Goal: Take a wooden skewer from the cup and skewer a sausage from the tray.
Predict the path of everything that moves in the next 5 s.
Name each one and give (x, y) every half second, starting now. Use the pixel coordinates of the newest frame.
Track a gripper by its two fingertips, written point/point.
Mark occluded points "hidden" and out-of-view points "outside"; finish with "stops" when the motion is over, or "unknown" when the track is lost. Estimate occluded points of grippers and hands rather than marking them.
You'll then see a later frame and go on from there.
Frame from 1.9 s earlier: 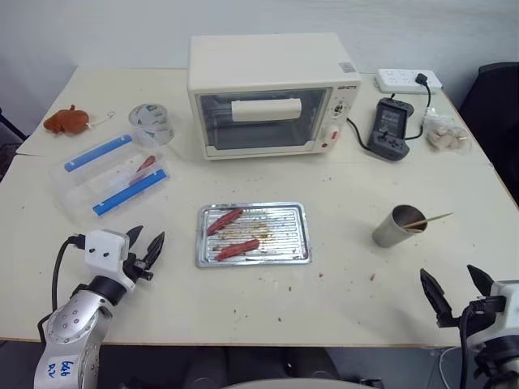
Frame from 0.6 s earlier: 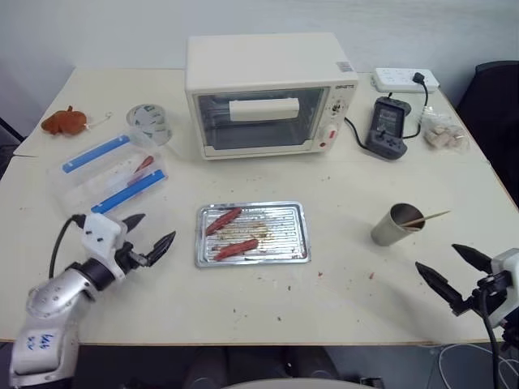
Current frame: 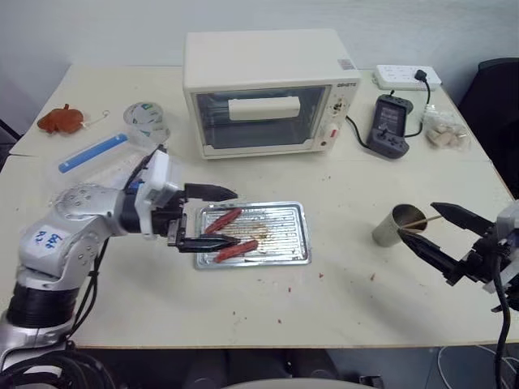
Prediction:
wooden skewer: (401, 230) (401, 230) (402, 226) (406, 212) (411, 167) (340, 147) (326, 141) (312, 135) (311, 133) (285, 131) (199, 181)
left gripper: (238, 196)/(241, 241) (250, 189)/(252, 234) (258, 183)/(259, 227) (260, 178)/(263, 223) (268, 165)/(273, 210) (276, 140)/(290, 179) (290, 135)/(300, 163) (304, 130)/(311, 147) (309, 135)/(314, 141) (279, 134)/(284, 140) (193, 182)/(198, 189)
right gripper: (397, 230)/(431, 203) (395, 228)/(421, 209) (398, 219)/(417, 207) (421, 195)/(428, 188) (443, 135)/(445, 129) (385, 108)/(387, 101) (373, 102)/(376, 96) (362, 96)/(365, 91) (362, 94)/(365, 89) (356, 113)/(358, 102) (307, 171)/(320, 143)

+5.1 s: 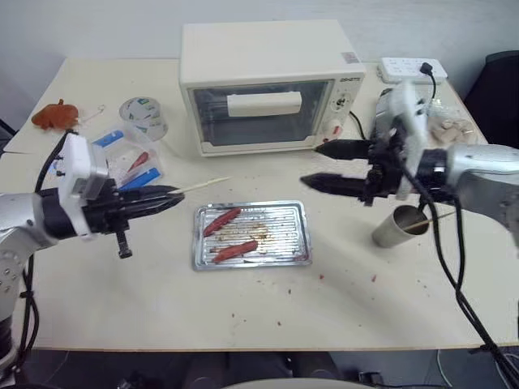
wooden skewer: (187, 189) (150, 217) (151, 209) (152, 205) (152, 201) (155, 198) (158, 194) (157, 193) (157, 191) (161, 190) (177, 193)
red sausage: (236, 250) (236, 250) (233, 250) (232, 250) (231, 251) (229, 252) (227, 253) (227, 253) (227, 253) (225, 248) (268, 212)
left gripper: (181, 190)/(185, 196) (147, 217)/(152, 224) (148, 209)/(153, 216) (148, 205)/(153, 212) (147, 201)/(152, 207) (150, 199)/(155, 205) (153, 196)/(158, 203) (152, 194)/(157, 200) (152, 192)/(157, 199) (157, 190)/(161, 197) (172, 193)/(177, 200)
right gripper: (299, 179)/(314, 149) (259, 246)/(259, 203) (255, 246)/(252, 215) (246, 252)/(242, 230) (240, 259)/(236, 242) (241, 255)/(235, 237) (242, 252)/(235, 235) (235, 259)/(234, 242) (234, 259)/(234, 241) (238, 253)/(236, 243) (281, 216)/(281, 208)

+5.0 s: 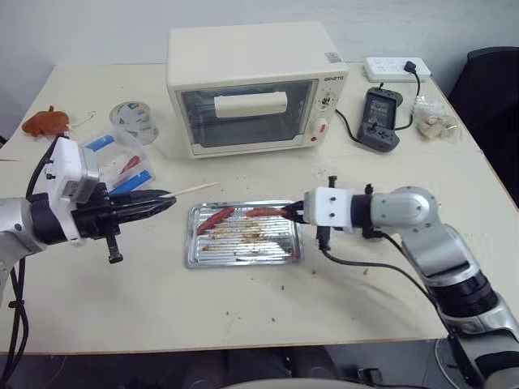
wooden skewer: (177, 193) (195, 199) (197, 199) (200, 199) (204, 203) (214, 211) (218, 223) (225, 228) (230, 232) (228, 228) (237, 229)
red sausage: (268, 212) (277, 201) (279, 203) (279, 203) (286, 206) (294, 234) (295, 237) (291, 240) (288, 241) (289, 238) (285, 236)
left gripper: (172, 193)/(177, 200) (191, 198)/(195, 205) (194, 197)/(197, 204) (197, 198)/(200, 205) (201, 203)/(204, 209) (210, 208)/(212, 216) (213, 219)/(217, 229) (220, 224)/(223, 234) (226, 228)/(228, 237) (224, 224)/(225, 234) (234, 226)/(234, 236)
right gripper: (281, 216)/(281, 208) (294, 205)/(293, 196) (295, 207)/(294, 199) (295, 207)/(294, 199) (302, 214)/(305, 203) (315, 242)/(315, 227) (315, 245)/(315, 231) (311, 247)/(311, 233) (308, 247)/(308, 233) (309, 245)/(310, 231) (305, 244)/(306, 229)

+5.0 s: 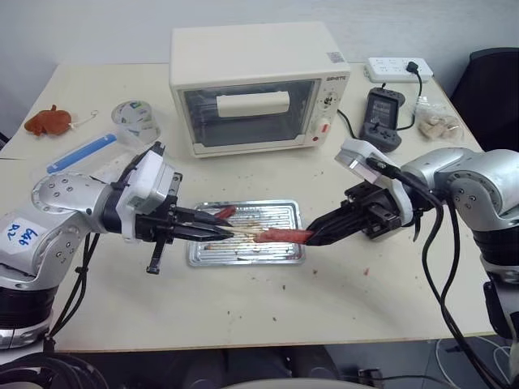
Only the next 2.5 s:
wooden skewer: (237, 229) (252, 231) (255, 227) (253, 229) (187, 198) (88, 173)
red sausage: (285, 236) (277, 235) (277, 231) (279, 233) (213, 190) (105, 160)
left gripper: (234, 226)/(234, 236) (248, 227)/(249, 236) (251, 223)/(250, 232) (249, 224)/(248, 233) (186, 196)/(187, 203) (86, 173)/(89, 179)
right gripper: (305, 244)/(306, 229) (298, 243)/(298, 229) (298, 240)/(299, 226) (301, 250)/(290, 226) (313, 190)/(311, 154) (305, 200)/(306, 153)

